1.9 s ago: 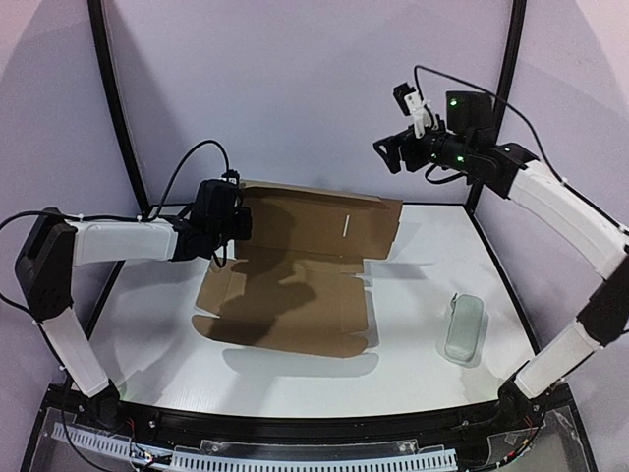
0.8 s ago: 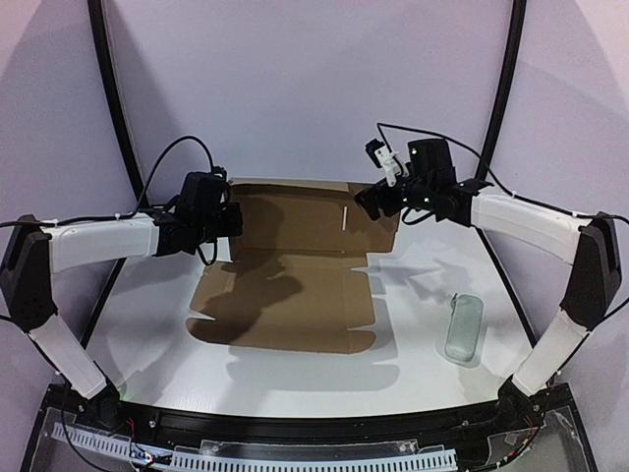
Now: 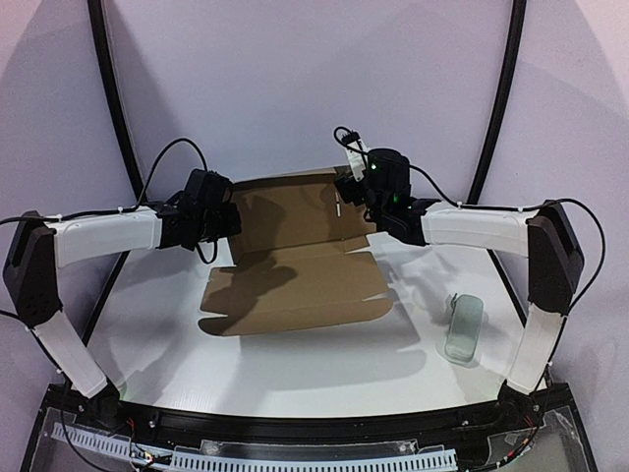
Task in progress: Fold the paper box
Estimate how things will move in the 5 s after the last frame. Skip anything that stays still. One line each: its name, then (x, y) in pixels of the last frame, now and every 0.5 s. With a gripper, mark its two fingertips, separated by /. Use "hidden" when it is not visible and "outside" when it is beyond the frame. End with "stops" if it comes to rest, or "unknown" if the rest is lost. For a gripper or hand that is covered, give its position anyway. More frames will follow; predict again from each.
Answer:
brown cardboard box: (296, 253) (299, 240) (303, 223) (307, 206) (309, 201) (307, 201) (303, 201) (303, 208) (303, 218) (302, 228) (299, 237)
left gripper: (237, 217)/(233, 217) (233, 215)/(229, 215) (237, 204)/(234, 205) (242, 193)/(239, 194) (244, 189)/(241, 191) (244, 189)/(241, 191) (242, 192)/(239, 194) (240, 199)/(237, 201) (241, 203)/(238, 205) stops
right gripper: (334, 181)/(336, 183) (373, 158)/(375, 160) (380, 168)/(381, 170) (385, 181)/(385, 183) (377, 183)/(377, 189) (366, 179)/(365, 192) (354, 181)/(357, 196) (346, 188)/(349, 195) (372, 180)/(373, 185) (412, 166)/(413, 169) (407, 164)/(408, 167)

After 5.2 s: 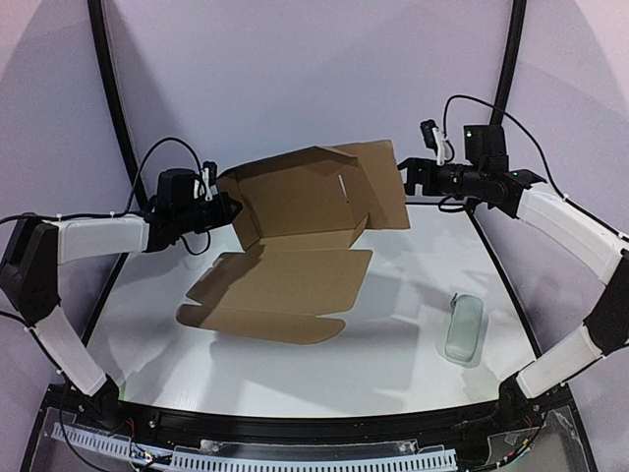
brown cardboard box: (298, 239) (289, 239) (279, 241) (272, 247) (270, 250) (272, 250) (276, 245) (281, 240) (292, 231) (301, 227) (300, 228)
left gripper: (243, 206)/(240, 206) (241, 206)/(238, 206) (239, 206)/(236, 207) (236, 211)/(233, 212) (235, 215)/(233, 216) (236, 216)/(233, 217) (234, 215)/(231, 216) (230, 212)/(227, 213) (230, 203)/(226, 204) (233, 199)/(229, 200) (233, 196)/(229, 197)
right gripper: (397, 165)/(398, 168) (362, 177)/(362, 180) (334, 188)/(334, 191) (318, 203)/(319, 206) (315, 212)/(316, 215) (320, 216)/(321, 219) (327, 214)/(328, 217) (336, 200)/(337, 203) (345, 181)/(347, 184) (341, 173)/(343, 175) (343, 177)/(345, 179)

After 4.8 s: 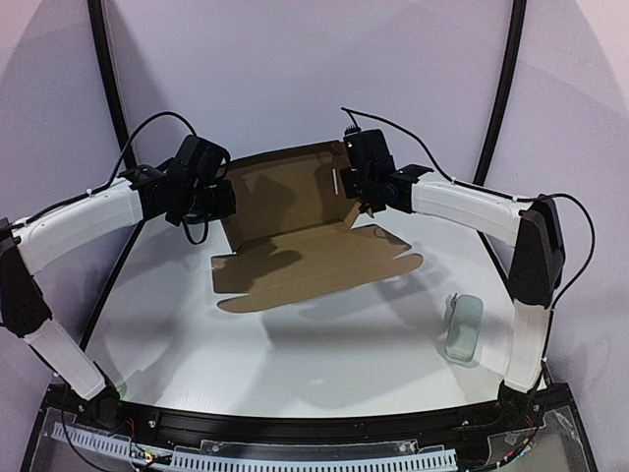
brown cardboard box: (302, 227) (297, 230) (294, 230) (293, 230) (289, 231) (287, 228) (283, 229) (285, 231) (288, 231) (295, 230) (300, 230)
right gripper: (340, 172)/(342, 174) (347, 182)/(348, 184) (392, 161)/(393, 164) (398, 167)/(399, 170) (366, 183)/(367, 187) (351, 186)/(352, 190) (335, 188)/(336, 193) (325, 191)/(326, 196) (326, 190)/(327, 194) (326, 187)/(327, 191) (330, 183)/(332, 186)

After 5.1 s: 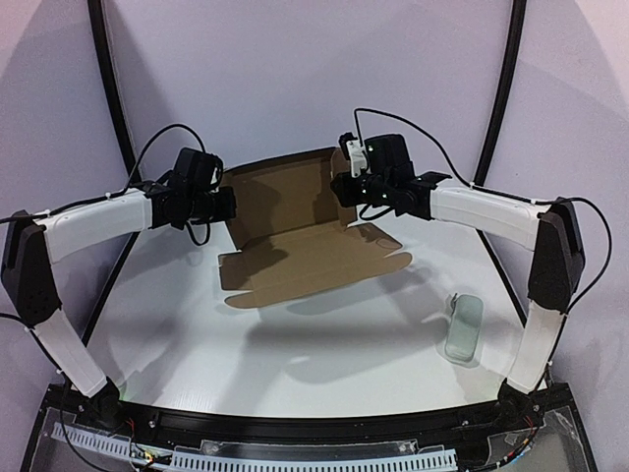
brown cardboard box: (301, 230) (301, 229) (293, 236) (292, 239) (292, 242) (288, 248) (286, 250) (290, 245) (294, 241) (297, 235) (301, 231)
right gripper: (330, 183)/(332, 186) (328, 184)/(330, 187) (337, 176)/(338, 179) (376, 183)/(377, 186) (390, 202)/(391, 205) (366, 208)/(367, 212) (355, 202)/(359, 214) (344, 198)/(347, 204) (339, 194)/(340, 198) (339, 188)/(340, 191) (337, 182)/(339, 185)

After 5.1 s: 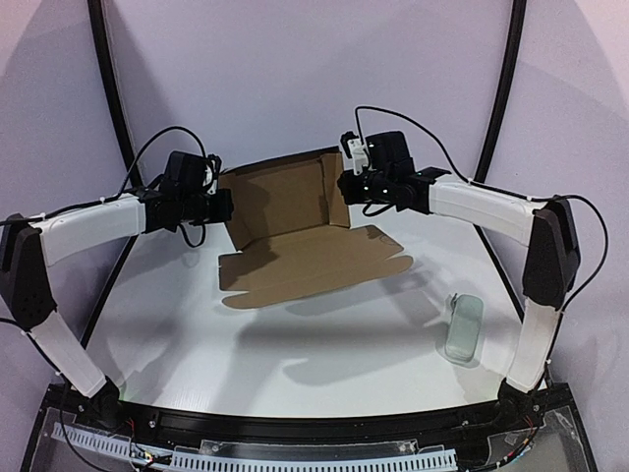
brown cardboard box: (302, 230) (310, 233) (314, 227) (316, 240) (314, 241) (316, 241) (317, 239) (316, 237) (309, 254) (309, 265) (309, 275)
left gripper: (233, 206)/(229, 206) (238, 209)/(234, 210) (240, 205)/(236, 206) (242, 207)/(238, 208) (244, 205)/(240, 206) (245, 205)/(241, 206) (241, 206)/(237, 206) (244, 202)/(240, 203) (247, 208)/(243, 209) (255, 224)/(252, 225) (258, 242)/(255, 242)
right gripper: (337, 181)/(339, 184) (336, 183)/(340, 184) (333, 178)/(338, 178) (343, 185)/(349, 185) (350, 184)/(356, 184) (351, 184)/(356, 184) (336, 185)/(341, 185) (354, 182)/(359, 182) (349, 170)/(354, 170) (343, 152)/(345, 154) (328, 183)/(330, 185)

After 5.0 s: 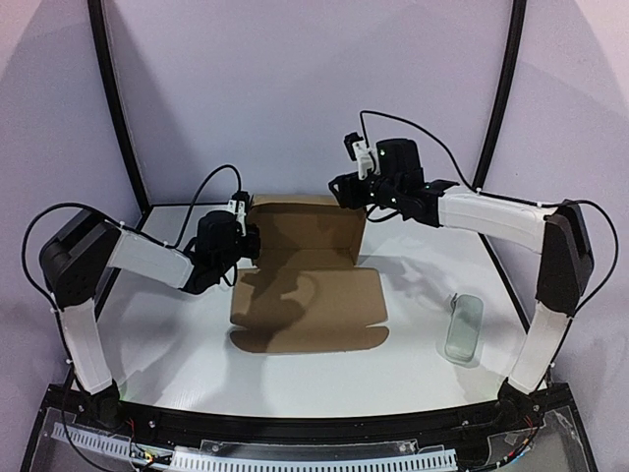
brown cardboard box: (309, 275) (309, 278) (309, 279) (309, 279) (308, 279) (307, 280) (307, 280) (307, 279) (307, 279) (305, 276) (278, 300)
right gripper: (328, 183)/(330, 185) (325, 200)/(327, 202) (324, 198)/(325, 200) (322, 198)/(324, 200) (322, 202)/(324, 204) (320, 198)/(322, 200) (324, 181)/(326, 183) (337, 203)/(339, 205) (335, 203)/(337, 205) (324, 159)/(325, 162) (355, 170)/(355, 173)

